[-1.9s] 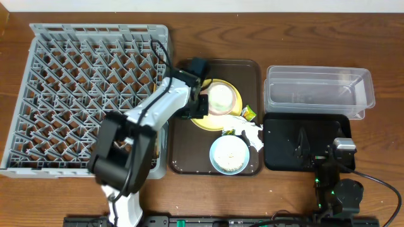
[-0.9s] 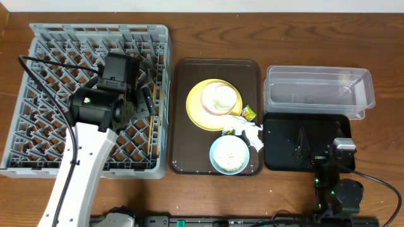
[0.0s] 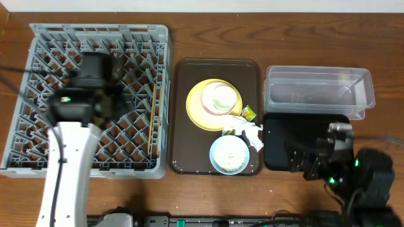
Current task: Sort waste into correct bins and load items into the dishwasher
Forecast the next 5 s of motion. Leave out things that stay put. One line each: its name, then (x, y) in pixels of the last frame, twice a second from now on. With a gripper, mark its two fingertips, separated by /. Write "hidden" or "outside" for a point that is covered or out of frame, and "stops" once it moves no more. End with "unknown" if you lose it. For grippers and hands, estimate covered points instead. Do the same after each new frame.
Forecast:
light blue bowl: (229, 154) (229, 154) (229, 154) (229, 154) (229, 154) (227, 151) (246, 129) (277, 124) (291, 131) (296, 134) (306, 131)
rice and food scraps: (229, 155) (229, 155) (229, 155) (229, 155) (229, 155) hidden hidden (293, 134) (296, 139) (301, 147) (308, 152)
robot's left gripper: (90, 105)/(125, 91) (27, 148)/(53, 117) stops
robot's right gripper: (286, 141)/(315, 140) (263, 137)/(286, 134) (240, 153)/(247, 150) (211, 171)/(218, 166) (215, 168)/(215, 168) (214, 167)/(214, 167) (228, 148)/(228, 148) (272, 123)/(272, 123) (285, 125)/(285, 125) (302, 129)/(302, 129) (315, 127)/(315, 127)

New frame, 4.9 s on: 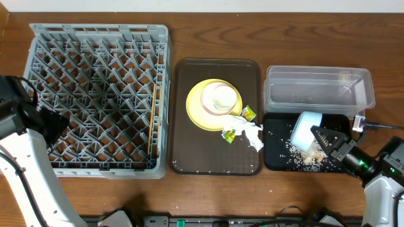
light blue bowl: (306, 131) (307, 133) (307, 133) (308, 132) (309, 131) (308, 132) (309, 132) (301, 127) (254, 100) (184, 85) (115, 108)
robot's right gripper: (313, 127)/(313, 127) (316, 130)/(316, 130) (317, 129)/(317, 129) (319, 127)/(319, 127) (319, 127)/(319, 127) (318, 127)/(318, 127) (316, 125)/(316, 125) (316, 125)/(316, 125) (285, 98)/(285, 98) (164, 86)/(164, 86) (118, 116)/(118, 116)

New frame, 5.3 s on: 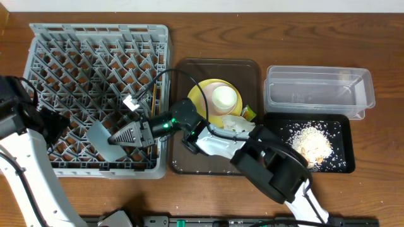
light blue bowl: (105, 141) (107, 144) (116, 131) (128, 131) stops
crumpled white napkin: (244, 130) (244, 130) (244, 130) (244, 130) (244, 130) (244, 130) (244, 130) (244, 130) (241, 127) (245, 116) (282, 90)
robot's right gripper: (109, 142)/(109, 142) (109, 148)/(109, 148) (121, 130)/(122, 130) (136, 112)/(138, 112) (172, 73)/(175, 76) (236, 86)/(248, 88) (239, 126)/(260, 119) (238, 130)/(258, 125) (247, 130)/(248, 130) (246, 124)/(246, 124) (285, 99)/(285, 99)

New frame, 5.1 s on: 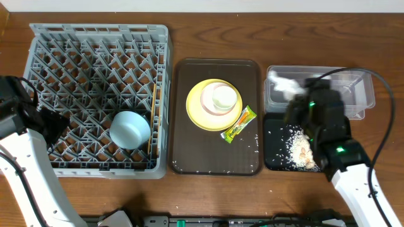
crumpled white napkin: (287, 87) (309, 83) hidden (299, 100) stops
yellow-green snack wrapper: (239, 124) (239, 124) (239, 124) (239, 124) (239, 124) (239, 122) (238, 116) (238, 110) (293, 84) hidden (303, 95)
robot's right gripper: (293, 96)/(293, 96) (312, 89)/(320, 91) (291, 85)/(311, 88) (233, 128)/(243, 126) (227, 136)/(239, 137) (226, 134)/(238, 136) (230, 136)/(237, 138) (234, 137)/(234, 137) (277, 93)/(277, 93) (308, 86)/(313, 92) (290, 81)/(305, 86)

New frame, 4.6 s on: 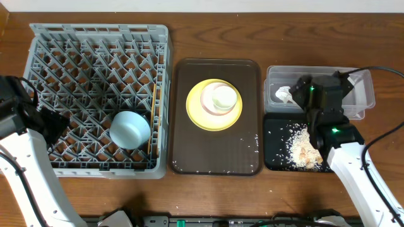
robot's right gripper: (302, 76)/(319, 94) (287, 78)/(303, 80) (215, 85)/(225, 80) (209, 95)/(216, 90) (214, 105)/(220, 101) (216, 106)/(216, 106) (216, 107)/(220, 104) (215, 108)/(222, 104) (216, 105)/(218, 104) (216, 105)/(219, 103) (219, 108)/(219, 108)

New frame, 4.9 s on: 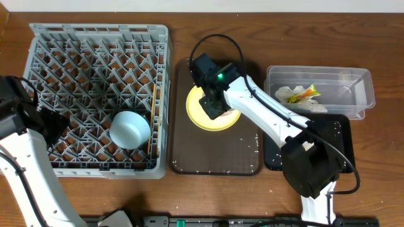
white cup: hidden hidden (124, 37) (123, 58) (121, 84) (125, 89) (131, 86) (134, 84) (146, 92) stops
robot's right gripper: (219, 107)/(219, 107) (216, 92)/(216, 92) (142, 50)/(142, 50) (117, 90)/(117, 90) (123, 98)/(123, 98) (134, 93)/(134, 93) (141, 90)/(141, 90) (160, 88)/(162, 89) (197, 70)/(204, 67) (213, 88)/(225, 83) (209, 119)/(211, 118)

